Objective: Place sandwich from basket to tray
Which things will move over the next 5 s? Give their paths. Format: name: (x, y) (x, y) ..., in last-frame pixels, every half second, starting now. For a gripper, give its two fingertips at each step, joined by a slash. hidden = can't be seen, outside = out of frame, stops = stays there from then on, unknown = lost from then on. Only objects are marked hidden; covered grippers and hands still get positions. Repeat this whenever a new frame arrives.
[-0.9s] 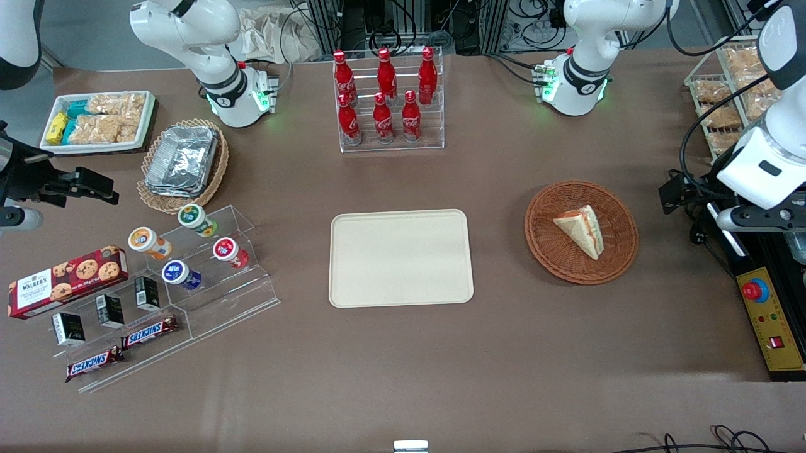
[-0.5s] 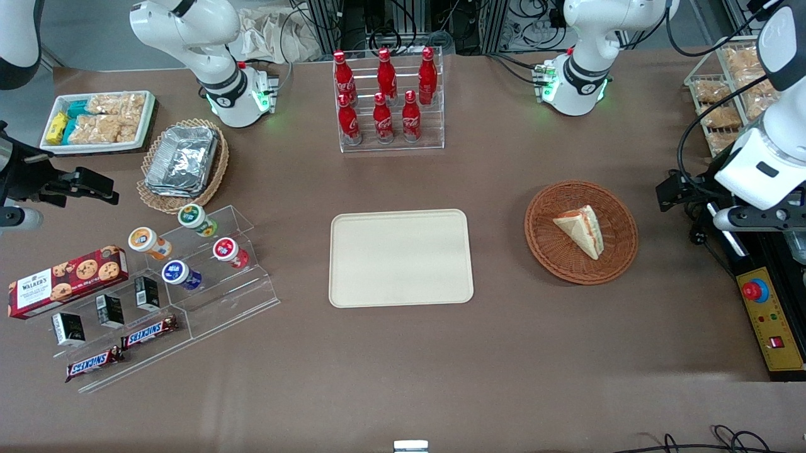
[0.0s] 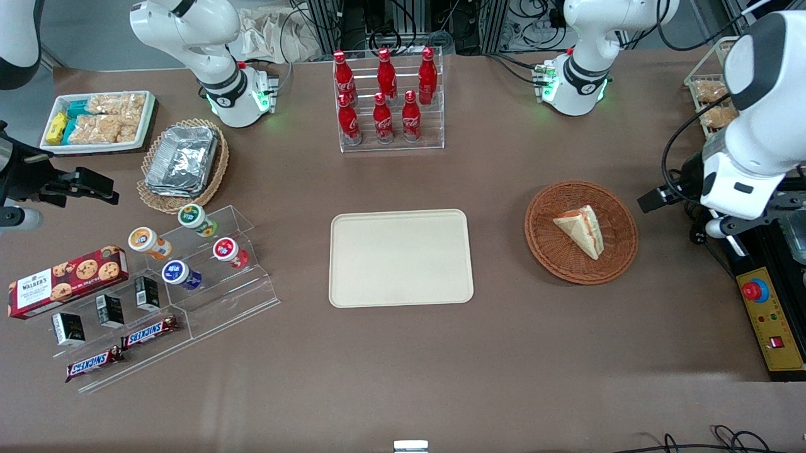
triangular sandwich: (582, 230) (582, 230) (582, 230) (582, 230) (582, 230) (582, 230) (582, 226) (582, 221) (563, 222) (512, 233) (476, 244)
gripper: (645, 210)/(687, 192) (618, 217)/(643, 190) (600, 230)/(621, 203) (588, 230)/(608, 205) (577, 225)/(596, 201) (575, 231)/(593, 208) (575, 228)/(584, 218) (572, 217)/(580, 211) (562, 202)/(570, 199) (501, 207)/(509, 206) (468, 230)/(475, 229)

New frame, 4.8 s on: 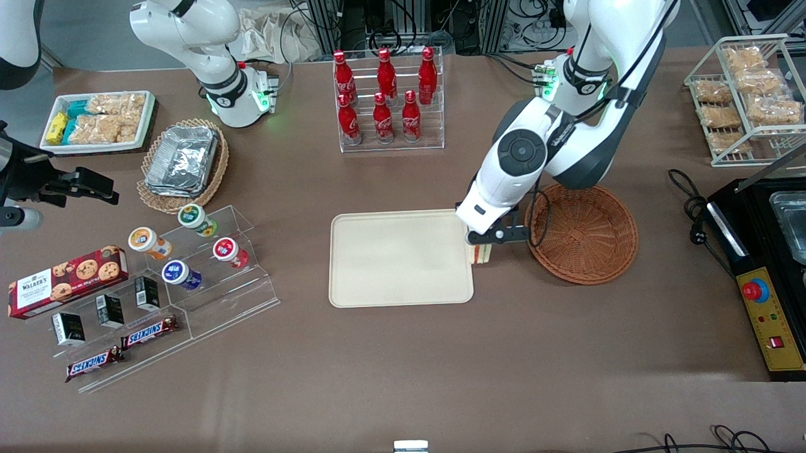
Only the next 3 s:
triangular sandwich: (479, 240) (471, 251) (464, 262) (456, 273) stops
gripper: (475, 220)/(483, 219) (461, 243)/(469, 243) (451, 257)/(458, 256) (442, 263)/(470, 259) (443, 253)/(479, 244) (492, 224)/(532, 207) (615, 177)/(665, 171)

